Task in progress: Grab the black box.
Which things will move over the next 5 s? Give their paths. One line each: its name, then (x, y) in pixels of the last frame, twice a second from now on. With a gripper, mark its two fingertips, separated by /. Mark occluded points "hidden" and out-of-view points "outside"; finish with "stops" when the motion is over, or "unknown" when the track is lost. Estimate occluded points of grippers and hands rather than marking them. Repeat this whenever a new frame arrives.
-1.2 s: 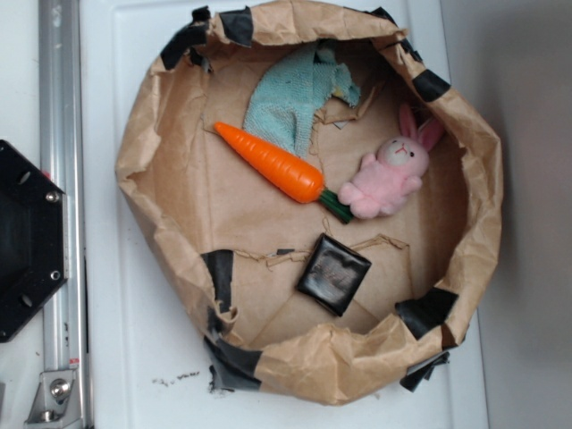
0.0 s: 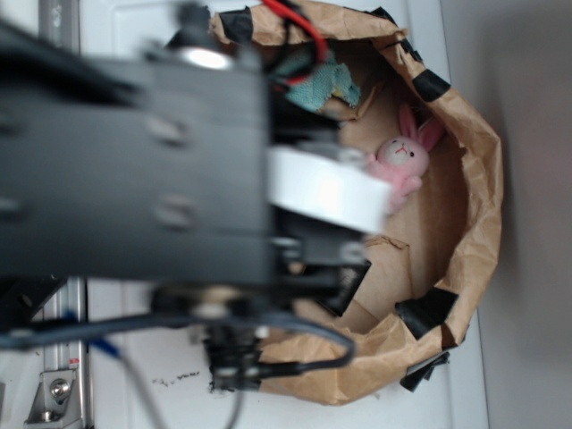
pink plush bunny: (391, 171) (391, 171) hidden (391, 171) (391, 171) (391, 171) (391, 171) (391, 172) (394, 181) (399, 191) (393, 175)
black robot gripper: (246, 161)/(246, 246) (320, 167)/(316, 251) (322, 161)/(317, 244) (319, 164)/(315, 245) (318, 165)/(314, 246) (323, 181)/(311, 261) (331, 199)/(312, 278) (338, 204)/(320, 282) (344, 212)/(324, 287) (342, 225)/(322, 295) (338, 237)/(322, 300)

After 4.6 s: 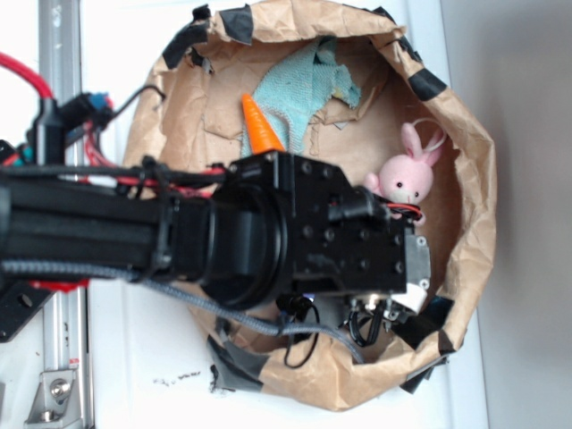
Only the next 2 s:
pink plush bunny: (399, 192) (391, 171) (391, 166) (392, 168) (392, 171)
black robot gripper: (342, 228)/(322, 297) (336, 239)/(322, 300) (333, 243)/(322, 298) (307, 196)/(299, 251) (276, 146)/(270, 206)

